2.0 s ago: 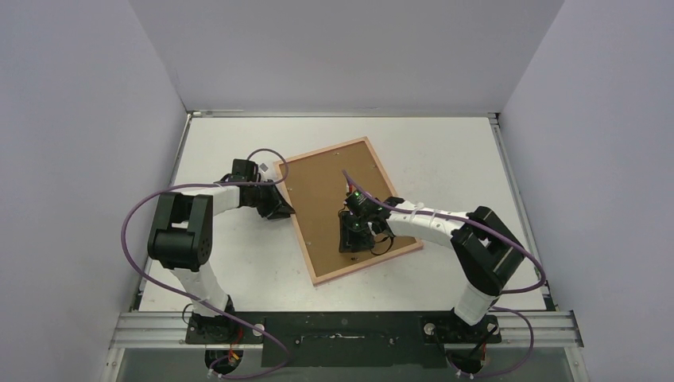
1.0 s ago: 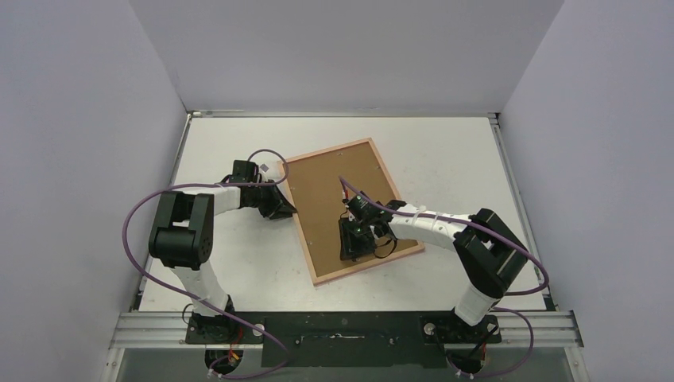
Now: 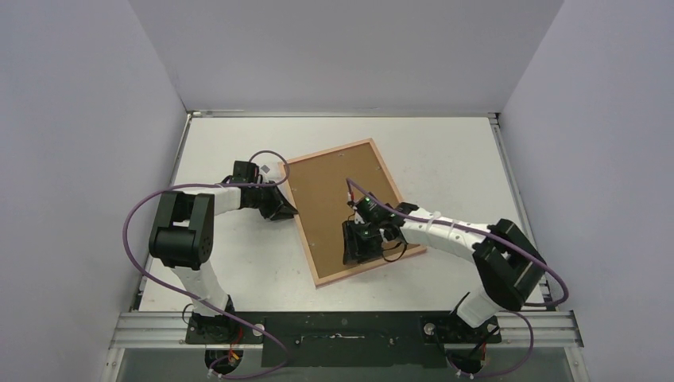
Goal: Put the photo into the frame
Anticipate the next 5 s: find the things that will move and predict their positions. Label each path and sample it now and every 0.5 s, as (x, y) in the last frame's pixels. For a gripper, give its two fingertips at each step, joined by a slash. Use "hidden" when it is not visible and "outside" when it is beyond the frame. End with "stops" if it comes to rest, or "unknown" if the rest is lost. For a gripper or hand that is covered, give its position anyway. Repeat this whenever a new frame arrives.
pink picture frame with photo: (347, 206) (347, 206) (347, 206) (355, 206) (353, 224) (352, 236) stops
robot's left gripper: (294, 214)/(297, 212) (291, 216)/(301, 206) (292, 219)/(304, 209) (304, 223)/(316, 214) (298, 235)/(312, 227) (287, 247)/(304, 239) (271, 200)/(288, 190) (282, 172)/(296, 165) (293, 172)/(304, 167) (297, 174)/(307, 169) (295, 163)/(306, 158)
robot's right gripper: (345, 261)/(358, 260) (372, 195)/(396, 197) (407, 193)/(433, 203) (388, 192)/(411, 202) (385, 221)/(410, 228) (387, 203)/(413, 210) (343, 187)/(361, 196) (337, 176)/(350, 188) (336, 171)/(349, 181) (335, 166)/(347, 175) (330, 161)/(344, 169)

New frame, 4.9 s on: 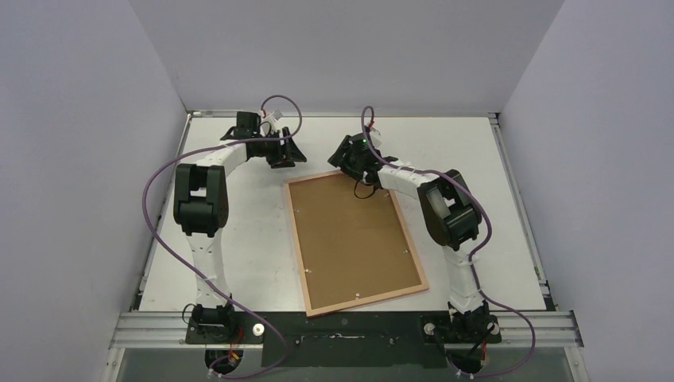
robot's left gripper: (296, 164)/(306, 159) (298, 168)/(308, 163) (299, 172)/(309, 167) (298, 175)/(308, 170) (287, 159)/(300, 154) (275, 190)/(290, 182) (276, 207)/(290, 199) (249, 213)/(264, 203) (245, 236)/(258, 223) (247, 239)/(259, 224) (253, 240)/(264, 226)
robot's right gripper: (330, 161)/(344, 169) (332, 162)/(345, 172) (336, 165)/(349, 175) (338, 158)/(351, 167) (351, 151)/(366, 160) (379, 181)/(395, 192) (378, 197)/(397, 201) (299, 225)/(318, 221) (294, 250)/(307, 245) (296, 253)/(304, 249) (295, 244)/(301, 242)

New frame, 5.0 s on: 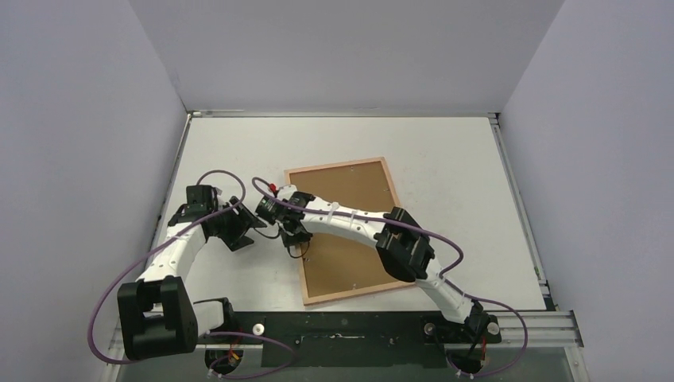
pink picture frame with photo: (349, 224) (360, 187) (358, 187) (356, 188) (350, 187) (306, 166) (309, 164) (319, 171) (326, 180) (335, 182) (356, 174)
robot's left gripper: (254, 239)/(265, 225) (281, 224)/(292, 213) (308, 221)/(319, 212) (315, 216)/(317, 214) (304, 208)/(308, 205) (262, 156)/(268, 155) (273, 159)/(280, 161) (283, 166)/(290, 170) (298, 172)/(304, 177) (309, 152)/(332, 179) (319, 144)/(340, 166)
robot's right gripper: (295, 241)/(301, 239) (306, 182)/(312, 182) (304, 185)/(310, 185) (304, 185)/(310, 186) (305, 153)/(332, 159) (353, 110)/(379, 123) (341, 122)/(365, 138) (325, 122)/(347, 140) (332, 127)/(348, 140) (349, 136)/(358, 145) (384, 147)/(390, 153)

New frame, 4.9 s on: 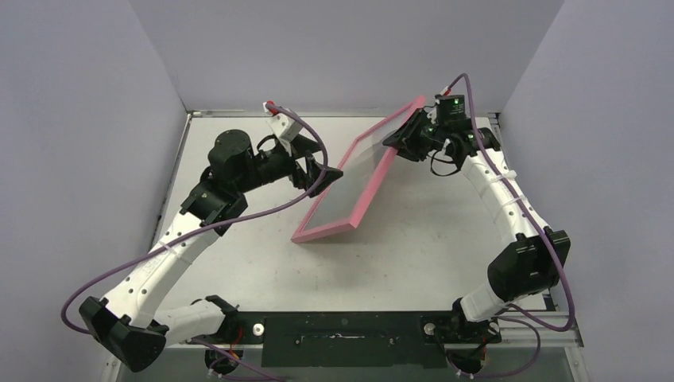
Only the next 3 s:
pink picture frame with photo: (359, 172) (336, 193) (330, 200) (323, 208) stops
robot's left gripper: (322, 145)/(342, 170) (273, 168)/(297, 165) (263, 189)/(284, 182) (256, 195)/(276, 185) (241, 191)/(264, 180) (228, 177)/(257, 166) (210, 168)/(246, 160)
robot's right gripper: (383, 143)/(390, 150) (373, 178)/(378, 182) (367, 198)/(373, 202) (363, 198)/(376, 204) (392, 182)/(408, 191) (422, 162)/(449, 175) (463, 154)/(497, 173)

